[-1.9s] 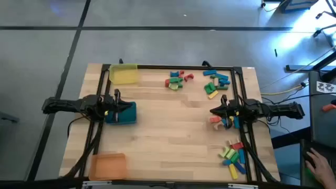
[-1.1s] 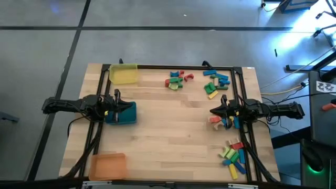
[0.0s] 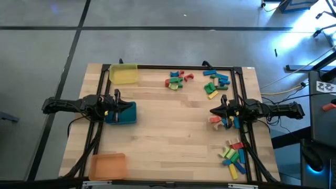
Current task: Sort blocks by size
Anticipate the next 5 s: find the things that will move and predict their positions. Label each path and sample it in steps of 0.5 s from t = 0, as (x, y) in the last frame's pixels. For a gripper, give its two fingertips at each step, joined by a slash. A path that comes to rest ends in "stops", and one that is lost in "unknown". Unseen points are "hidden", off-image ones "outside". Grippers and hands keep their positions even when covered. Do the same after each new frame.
red rectangular block: (215, 120) (215, 120) (215, 120) (215, 120) hidden hidden hidden hidden hidden (174, 104) (168, 105)
robot's left gripper: (133, 105)/(133, 105) (133, 105)/(133, 105) (128, 99)/(128, 99) (132, 99)/(132, 99) (137, 101)/(137, 101) (137, 101)/(137, 101) (137, 101)/(137, 101) (137, 101)/(137, 101) (137, 97)/(137, 101) (145, 96)/(146, 104) (159, 105)/(159, 113)
robot's right gripper: (210, 111)/(210, 111) (210, 108)/(210, 108) (209, 108)/(209, 107) (211, 111)/(212, 111) (215, 121)/(215, 119) (213, 125)/(214, 116) (213, 123)/(213, 117) (211, 122)/(211, 118) (188, 114)/(189, 109) (169, 105)/(170, 100) (163, 107)/(163, 102)

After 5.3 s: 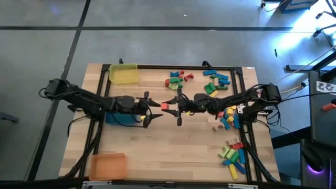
red rectangular block: (166, 107) (165, 108) (165, 108) (162, 108) (151, 108) (134, 108) hidden hidden hidden (129, 114) (129, 114)
robot's left gripper: (164, 106)/(164, 114) (165, 103)/(165, 112) (167, 105)/(167, 113) (167, 107)/(167, 112) (155, 107)/(155, 111) (131, 109)/(132, 113) (125, 112)/(126, 116) (126, 109)/(128, 116) (138, 104)/(139, 110) (143, 104)/(144, 111) (143, 104)/(144, 111)
robot's right gripper: (161, 110)/(162, 105) (161, 112)/(161, 107) (161, 112)/(161, 106) (158, 112)/(158, 106) (166, 117)/(165, 107) (175, 119)/(176, 111) (175, 119)/(176, 110) (175, 117)/(177, 109) (182, 109)/(185, 101) (207, 111)/(211, 103) (215, 112)/(218, 105)

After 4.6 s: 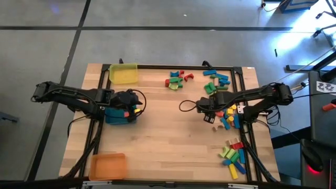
red arch block: (218, 113) (218, 113) (218, 113) (218, 113) (200, 107) (184, 102) (176, 100) (171, 102) (166, 105) (163, 107) (162, 106)
robot's left gripper: (143, 104)/(144, 111) (143, 104)/(144, 111) (143, 104)/(144, 111) (143, 104)/(144, 111) (144, 104)/(145, 110) (152, 104)/(153, 110) (158, 101)/(159, 110) (162, 100)/(164, 109) (163, 102)/(164, 111) stops
robot's right gripper: (210, 112)/(213, 104) (215, 113)/(219, 106) (214, 114)/(217, 108) (214, 114)/(216, 111) (202, 110)/(204, 106) (178, 103)/(179, 99) (170, 101)/(171, 97) (166, 106)/(166, 102) (163, 108)/(162, 103) (158, 110)/(158, 104) (158, 108)/(158, 103)

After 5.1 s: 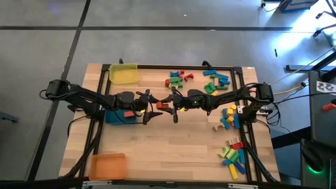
red arch block: (162, 106) (160, 106) (159, 106) (156, 108) hidden hidden (127, 112) (125, 110) (123, 110) stops
robot's left gripper: (164, 104)/(163, 114) (164, 104)/(163, 113) (164, 107)/(164, 111) (156, 107)/(156, 111) (135, 106)/(136, 110) (126, 111)/(127, 115) (124, 111)/(126, 116) (131, 102)/(133, 109) (142, 97)/(144, 104) (143, 100)/(145, 107) (144, 100)/(145, 107)
robot's right gripper: (157, 108)/(157, 103) (155, 110)/(155, 104) (155, 111)/(155, 104) (164, 114)/(163, 104) (177, 116)/(177, 107) (179, 114)/(180, 105) (179, 114)/(180, 106) (179, 110)/(181, 102) (180, 99)/(185, 91) (181, 90)/(184, 82) (179, 88)/(181, 83)

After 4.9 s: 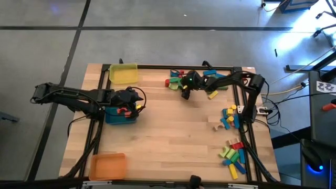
dark green arch block: (178, 85) (180, 83) (179, 83) (171, 98) (168, 98) (166, 99) (165, 100) (164, 101) (156, 104) (138, 107) hidden
robot's left gripper: (144, 100)/(145, 107) (144, 100)/(145, 107) (144, 100)/(146, 107) (148, 97)/(150, 104) (157, 96)/(159, 102) (164, 96)/(166, 100) (165, 95)/(167, 100) (166, 97)/(167, 101) (159, 101)/(160, 105) (133, 108)/(133, 113) (127, 111)/(128, 115)
robot's right gripper: (180, 89)/(182, 83) (180, 86)/(181, 85) (180, 89)/(180, 88) (172, 102)/(172, 101) (167, 104)/(167, 102) (166, 104)/(166, 102) (165, 106)/(165, 104) (165, 107)/(165, 104) (171, 114)/(172, 103) (175, 117)/(177, 107) (175, 117)/(177, 107)

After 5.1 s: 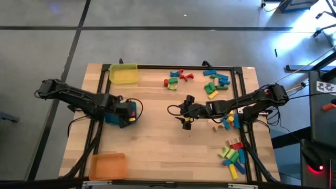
light green arch block: (172, 87) (172, 87) (172, 87) (172, 87) (172, 87) (172, 87) (172, 86) (173, 86) (174, 94) (169, 106) (163, 111)
robot's left gripper: (128, 112)/(129, 116) (127, 110)/(129, 116) (130, 106)/(132, 113) (136, 106)/(137, 113) (136, 106)/(137, 113) (137, 106)/(138, 113) (136, 106)/(138, 113) (137, 106)/(138, 113) (140, 105)/(141, 112) (151, 106)/(151, 114) (156, 109)/(156, 117)
robot's right gripper: (175, 117)/(177, 107) (176, 117)/(177, 107) (177, 107)/(180, 98) (177, 92)/(180, 84) (173, 90)/(177, 83) (173, 90)/(177, 83) (175, 89)/(176, 84) (175, 90)/(177, 86) (176, 96)/(177, 92) (170, 110)/(170, 105) (163, 115)/(163, 110)

